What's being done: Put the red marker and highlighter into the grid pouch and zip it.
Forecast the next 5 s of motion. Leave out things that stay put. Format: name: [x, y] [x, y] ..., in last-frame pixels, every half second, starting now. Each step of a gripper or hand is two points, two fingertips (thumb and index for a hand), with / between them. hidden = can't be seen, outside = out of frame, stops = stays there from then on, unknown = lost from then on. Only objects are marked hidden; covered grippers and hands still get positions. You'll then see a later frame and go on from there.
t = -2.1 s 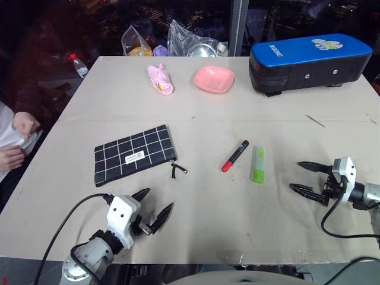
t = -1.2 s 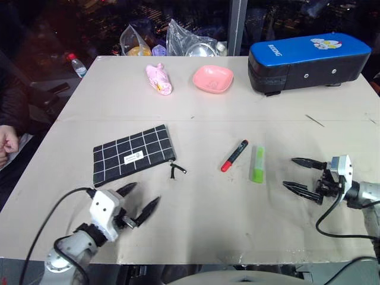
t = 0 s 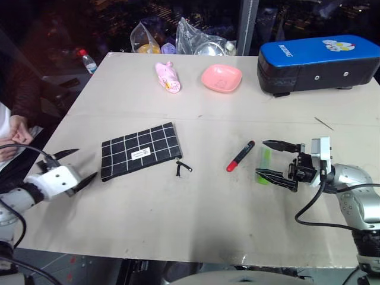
black grid pouch: [141, 151] [165, 144] [175, 132] [185, 122] [181, 118] [182, 115] [199, 117] [205, 125] [207, 130] stops
left gripper: [80, 149]/[97, 172] [137, 145]/[148, 168] [153, 134]/[166, 157] [165, 121]/[175, 143] [167, 125]/[170, 133] [166, 125]/[169, 128] [177, 127]/[180, 130] [184, 136]/[186, 138] [185, 142]/[188, 145] [183, 144]/[185, 147] [182, 138]/[190, 153]
right gripper: [262, 142]/[255, 170] [263, 143]/[255, 171] [264, 142]/[256, 170] [264, 141]/[256, 169] [263, 140]/[254, 168] [263, 139]/[254, 167] [263, 127]/[251, 155] [259, 111]/[245, 137] [245, 107]/[238, 136] [242, 111]/[235, 122] [236, 115]/[235, 117]
human hand on the left: [13, 141]/[17, 148] [9, 146]/[13, 152] [6, 150]/[9, 154] [6, 148]/[9, 154] [6, 150]/[10, 155] [6, 150]/[10, 156] [5, 149]/[8, 154] [3, 151]/[6, 156] [2, 153]/[5, 156] stops
human hand on the right: [12, 136]/[21, 142] [7, 140]/[16, 147] [4, 142]/[13, 150] [4, 142]/[14, 150] [4, 143]/[14, 151] [3, 144]/[14, 151] [3, 143]/[13, 150] [2, 144]/[11, 151] stops

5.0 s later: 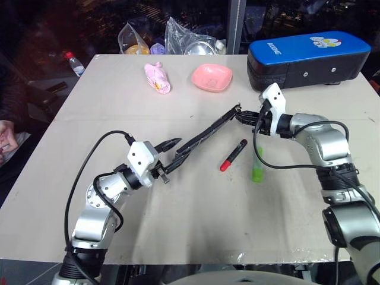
black grid pouch: [208, 131] [207, 132] [206, 131] [208, 131] [211, 130] [209, 131] [214, 133] [218, 135] [221, 135] [224, 134] [227, 135]
left gripper: [182, 138]/[190, 153] [187, 138]/[195, 148] [193, 136]/[196, 140] [195, 136]/[197, 139] [194, 131]/[196, 134] [191, 128]/[193, 131] [194, 131]/[196, 134] [198, 137]/[201, 140] [206, 145]/[208, 148] [208, 142]/[210, 145] [210, 140]/[212, 143]
right gripper: [236, 115]/[235, 117] [236, 113]/[235, 115] [234, 111]/[233, 114] [230, 115]/[229, 118] [218, 126]/[218, 128] [212, 128]/[212, 131] [203, 135]/[202, 138] [198, 140]/[197, 143] [203, 144]/[202, 146] [212, 144]/[209, 156] [227, 130]/[224, 156]
human hand on the right: [2, 143]/[9, 150] [2, 143]/[9, 150] [2, 144]/[9, 150] [2, 143]/[8, 150] [2, 143]/[9, 149] [2, 145]/[8, 152] [1, 147]/[5, 155] [1, 150]/[3, 158] outside outside [1, 147]/[4, 155]

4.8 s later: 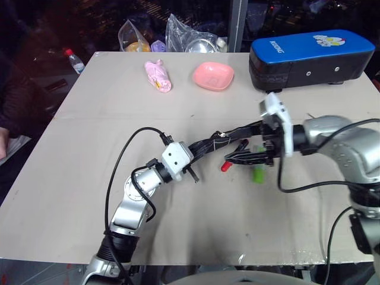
black grid pouch: [227, 136] [226, 135] [224, 133] [223, 133] [218, 131] [213, 129] [211, 127] [214, 126] [219, 125] [222, 121] [224, 125]
green highlighter: [259, 164] [259, 164] [259, 164] [259, 164] [259, 164] [259, 164] [264, 161] [280, 142] [253, 123] [237, 120] [232, 125]
left gripper: [210, 140]/[213, 143] [209, 139]/[212, 142] [208, 137]/[210, 140] [207, 136]/[210, 139] [202, 136]/[205, 139] [198, 136]/[200, 138] [196, 134]/[198, 137] [199, 135]/[201, 138] [204, 134]/[206, 137] [207, 132]/[210, 135] [208, 132]/[211, 135]
right gripper: [229, 132]/[224, 158] [226, 127]/[223, 154] [223, 122]/[221, 150] [220, 120]/[221, 148] [239, 137]/[232, 156] [258, 154]/[243, 165] [272, 166]/[257, 171] [288, 145]/[285, 151] [264, 117]/[265, 127] [241, 110]/[244, 123] [233, 88]/[235, 119]
human hand on the right: [1, 149]/[2, 157] [1, 143]/[6, 151] [2, 137]/[10, 145] [3, 132]/[12, 140] [3, 131]/[13, 139] [4, 131]/[13, 139] [3, 136]/[11, 144] [1, 149]/[4, 158] outside outside outside

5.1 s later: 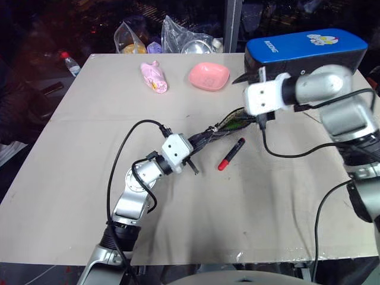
black grid pouch: [224, 126] [218, 125] [213, 125] [213, 126] [219, 122] [221, 121] [221, 121] [222, 122] [226, 126] stops
red-capped black marker: [235, 156] [235, 156] [235, 156] [243, 151] [239, 129] [232, 115] hidden hidden hidden hidden hidden
left gripper: [208, 132]/[211, 135] [199, 126]/[201, 129] [194, 125]/[197, 128] [195, 125]/[198, 128] [202, 126]/[205, 129] [206, 125]/[208, 128] [206, 126]/[209, 129] [208, 127]/[210, 130] [213, 133]/[216, 136] [216, 136]/[218, 139] [216, 137]/[218, 140]
right gripper: [232, 83]/[234, 118] [239, 139]/[246, 171] [230, 140]/[236, 165] [247, 145]/[249, 154] [246, 124]/[248, 130] [239, 107]/[241, 113] [227, 89]/[225, 111] [218, 92]/[209, 118] [217, 120]/[205, 133] [217, 134]/[216, 137] [223, 132]/[222, 135]
human hand on the right: outside [1, 147]/[3, 156] [2, 137]/[9, 144] [2, 136]/[10, 144] [1, 145]/[5, 152] [0, 153]/[1, 160] [0, 153]/[2, 160] [0, 152]/[2, 160] [1, 149]/[3, 157] [1, 149]/[3, 157] [1, 147]/[5, 154]

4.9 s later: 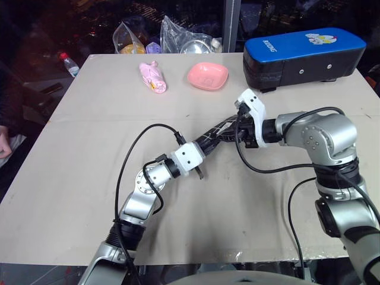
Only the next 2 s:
black grid pouch: [226, 128] [226, 127] [224, 127] [220, 130] [217, 140]
left gripper: [216, 137]/[218, 140] [215, 137]/[217, 140] [212, 135]/[214, 138] [195, 144]/[203, 150] [163, 169]/[183, 181]
right gripper: [220, 135]/[218, 137] [236, 122]/[235, 125] [252, 112]/[251, 115] [278, 116]/[266, 126] [289, 146]/[279, 163]
human hand on the right: [1, 148]/[5, 156] [1, 142]/[8, 150] [2, 137]/[10, 145] stops

